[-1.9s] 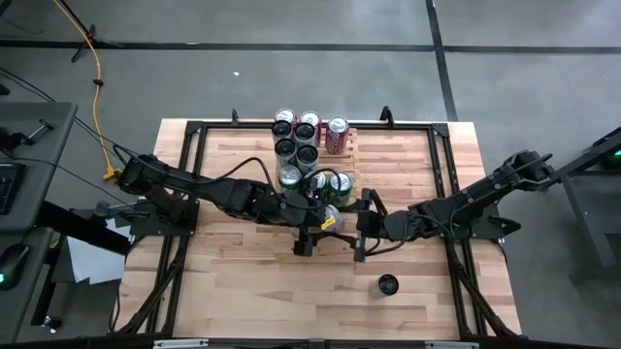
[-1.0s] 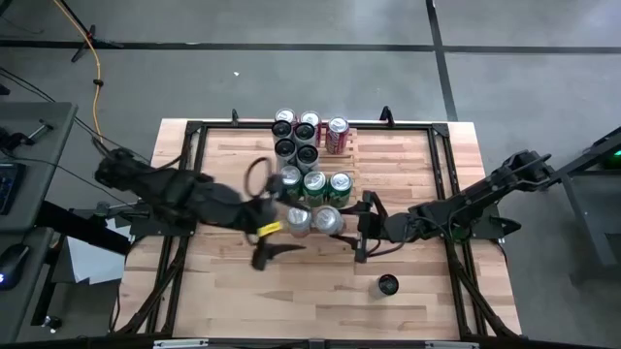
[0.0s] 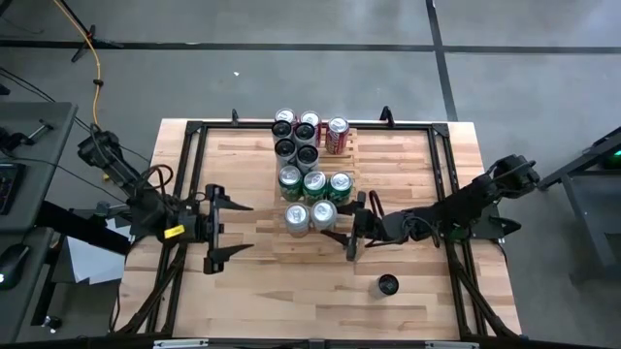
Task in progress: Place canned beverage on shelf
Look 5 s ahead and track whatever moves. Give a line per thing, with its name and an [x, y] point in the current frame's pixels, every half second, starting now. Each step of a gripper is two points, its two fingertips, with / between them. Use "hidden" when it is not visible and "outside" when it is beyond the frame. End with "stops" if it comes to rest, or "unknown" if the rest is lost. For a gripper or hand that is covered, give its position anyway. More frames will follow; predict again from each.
slim silver can with black lid: [383, 287] [383, 287] [383, 287] [383, 287] [383, 287] [383, 287] [383, 287] [383, 287] [384, 287] [368, 281] [344, 219]
robot's left gripper: [253, 211]/[253, 244] [254, 209]/[258, 241] [245, 191]/[252, 222] [250, 198]/[256, 227] [243, 204]/[249, 231] [240, 211]/[237, 236] stops
robot's right gripper: [322, 230]/[326, 211] [321, 233]/[327, 206] [327, 231]/[332, 203] [352, 233]/[355, 206] [365, 243]/[370, 215] [369, 282]/[379, 256] [376, 302]/[388, 274] [382, 293]/[395, 267] [387, 289]/[394, 273] [379, 288]/[384, 269] [368, 216]/[377, 195]

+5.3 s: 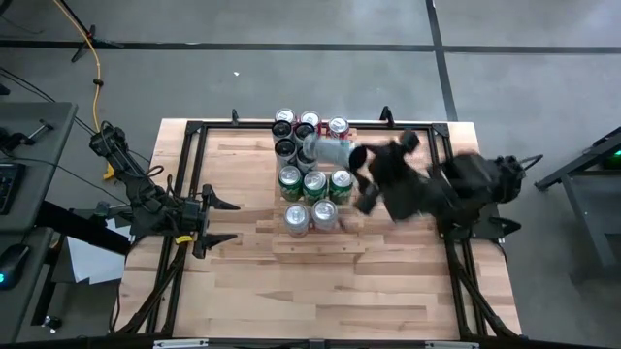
slim silver can with black lid: [334, 151] [355, 135] [350, 141] [345, 147] [343, 151] [343, 154] [340, 153] stops
robot's right gripper: [350, 166]/[363, 148] [366, 142]/[380, 127] [363, 149]/[374, 135] [351, 151]/[362, 138] [347, 151]/[358, 138] [347, 157]/[358, 145] [343, 160]/[356, 145] [335, 157]/[347, 142] [352, 160]/[363, 144] [367, 171]/[378, 154] [395, 167]/[409, 154]

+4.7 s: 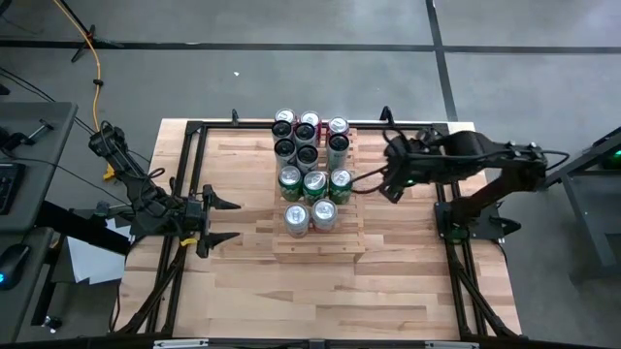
robot's left gripper: [240, 208]/[239, 233] [240, 206]/[240, 231] [240, 206]/[240, 231] [240, 205]/[240, 231] [239, 203]/[240, 228] [239, 203]/[240, 228] [239, 203]/[240, 228] [239, 203]/[240, 228] [235, 191]/[241, 215] [245, 192]/[249, 215] [241, 177]/[241, 202]
robot's right gripper: [380, 171]/[392, 155] [399, 167]/[412, 154] [398, 166]/[412, 154] [398, 163]/[412, 150] [399, 156]/[413, 143] stops

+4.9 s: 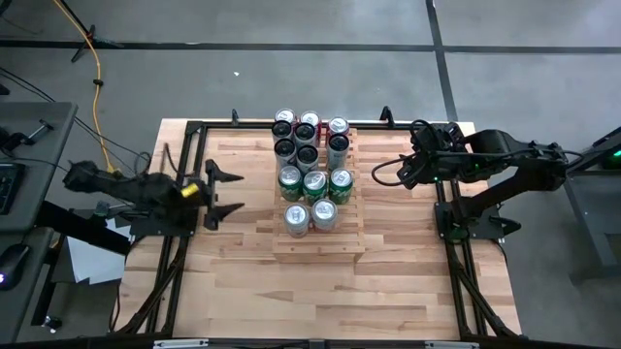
robot's left gripper: [245, 180]/[246, 205] [229, 173]/[228, 198] [233, 179]/[231, 203] [232, 180]/[230, 205] [233, 177]/[231, 202] [240, 187]/[236, 210] [245, 192]/[240, 215] stops
robot's right gripper: [400, 155]/[415, 142] [400, 156]/[415, 142] [400, 156]/[415, 142] [400, 156]/[415, 142] [400, 156]/[415, 142] [400, 155]/[415, 142] [398, 160]/[412, 147] [398, 182]/[403, 169] [398, 193]/[398, 178] [399, 208]/[395, 191] [394, 221]/[389, 203]

